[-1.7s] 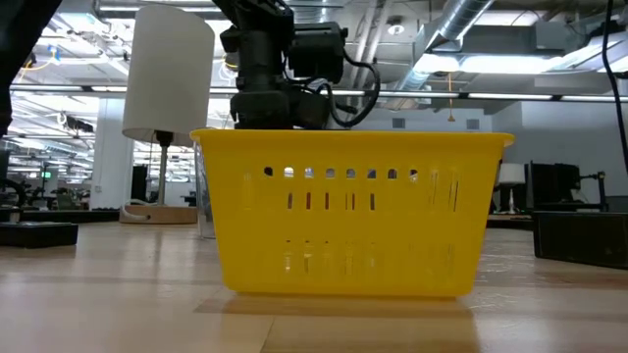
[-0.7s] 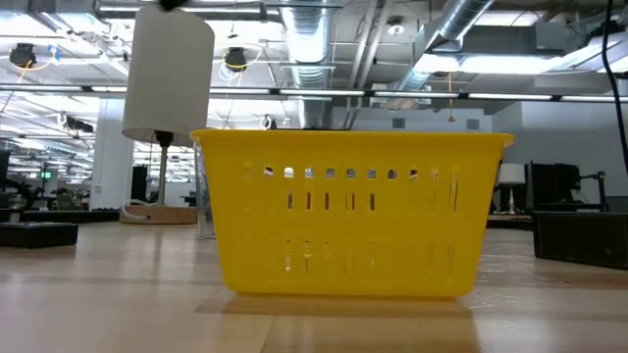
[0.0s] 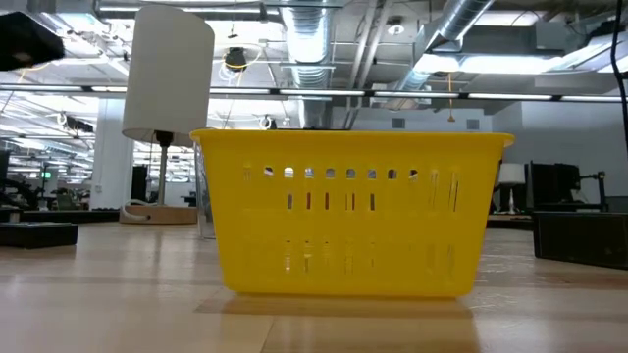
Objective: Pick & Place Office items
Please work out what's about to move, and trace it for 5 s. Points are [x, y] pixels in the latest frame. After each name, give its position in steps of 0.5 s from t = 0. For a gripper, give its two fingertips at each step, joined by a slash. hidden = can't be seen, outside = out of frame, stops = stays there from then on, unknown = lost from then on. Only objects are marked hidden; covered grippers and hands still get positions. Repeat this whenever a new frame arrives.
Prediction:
flat black box with yellow label: [34, 234] [34, 234] [34, 234] [34, 234] [34, 234] [59, 163] [135, 91] [264, 78] [355, 149] [349, 167] [345, 179]
robot's left gripper: outside [42, 107]/outside [77, 154]/[22, 143] [73, 208]/[1, 203] [56, 253]/outside [50, 220]/[11, 218] [150, 45]/outside [312, 57]/[288, 17] [371, 146]/[367, 138] [372, 159]/[372, 154] [364, 166]/[364, 160]

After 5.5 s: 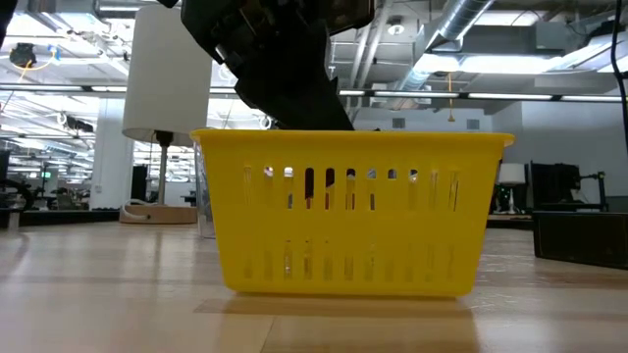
flat black box with yellow label: [343, 184] [351, 255] stops
red box: hidden hidden hidden hidden hidden hidden hidden [67, 161] [257, 90] [355, 94] [348, 107]
robot's left gripper: [361, 168]/[360, 163] [361, 169]/[359, 163] [316, 93]/[280, 53] outside outside outside outside outside [276, 23]/[266, 10] [336, 141]/[331, 137] [318, 127]/[307, 117]

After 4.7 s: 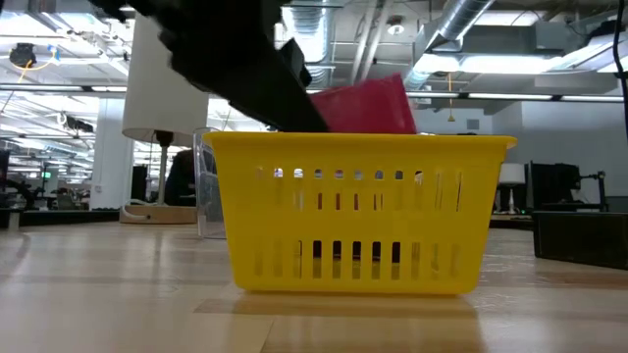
yellow plastic basket: [358, 213] [368, 212] [382, 212] stops
red box: [357, 120] [369, 160] [400, 240] stops
robot's left gripper: [326, 137]/[319, 131] [326, 126]/[313, 113] [336, 88]/[331, 82] [313, 48]/[321, 35] [328, 45]/[337, 48] [311, 90]/[322, 99] [272, 125]/[281, 125] [265, 165]/[276, 164] [263, 186]/[275, 184] [260, 186]/[271, 182] [253, 208]/[264, 206]

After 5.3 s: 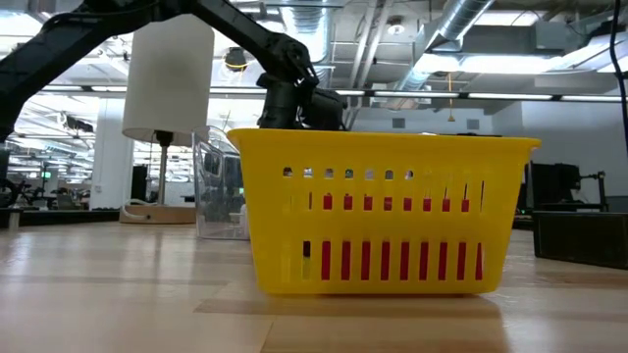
red digital timer: hidden hidden hidden hidden hidden hidden hidden hidden hidden [258, 115] [252, 37]
robot's left gripper: [256, 208]/[266, 206] [246, 203]/[252, 200] [257, 194]/[266, 189] [251, 205]/[262, 201] [243, 220]/[251, 219] [258, 218]/[263, 216] [255, 230]/[259, 230] [265, 227]/[268, 227] [280, 159]/[281, 155] [243, 130]/[240, 122] [231, 74]/[221, 45]

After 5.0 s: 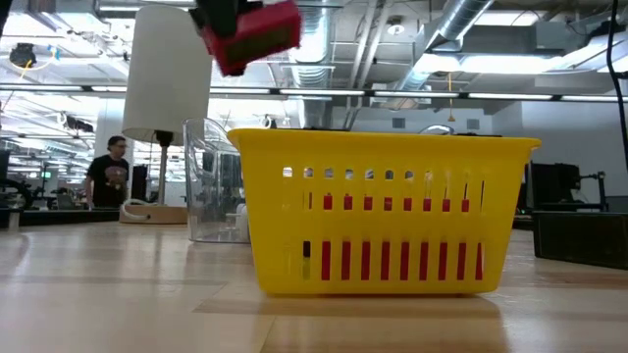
red digital timer: [252, 37] [304, 59] [366, 62] [368, 125] [369, 188] [371, 238] stops
robot's left gripper: [231, 74]/[221, 45] [271, 104]/[262, 65] [330, 109]/[330, 66] [334, 131]/[336, 73] [325, 69]/[318, 16] [193, 23]/outside outside outside outside outside outside
robot's right gripper: outside outside outside outside outside outside [458, 56]/[469, 107] outside outside [599, 208]/outside outside

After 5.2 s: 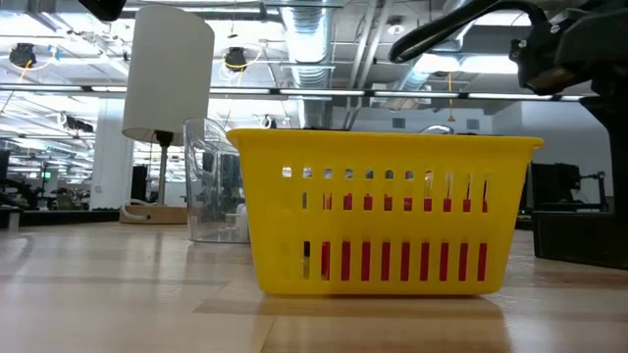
red digital timer: [371, 238] [371, 238] [371, 238] [371, 238] [366, 242] [359, 247] stops
long black box: [591, 239] [579, 152] [523, 74] [380, 90] [371, 149] hidden hidden hidden hidden hidden hidden
robot's right gripper: outside outside [608, 32]/[611, 48] [419, 65]/[424, 78] [406, 112]/[414, 128] [511, 121]/[533, 128] outside outside outside outside outside

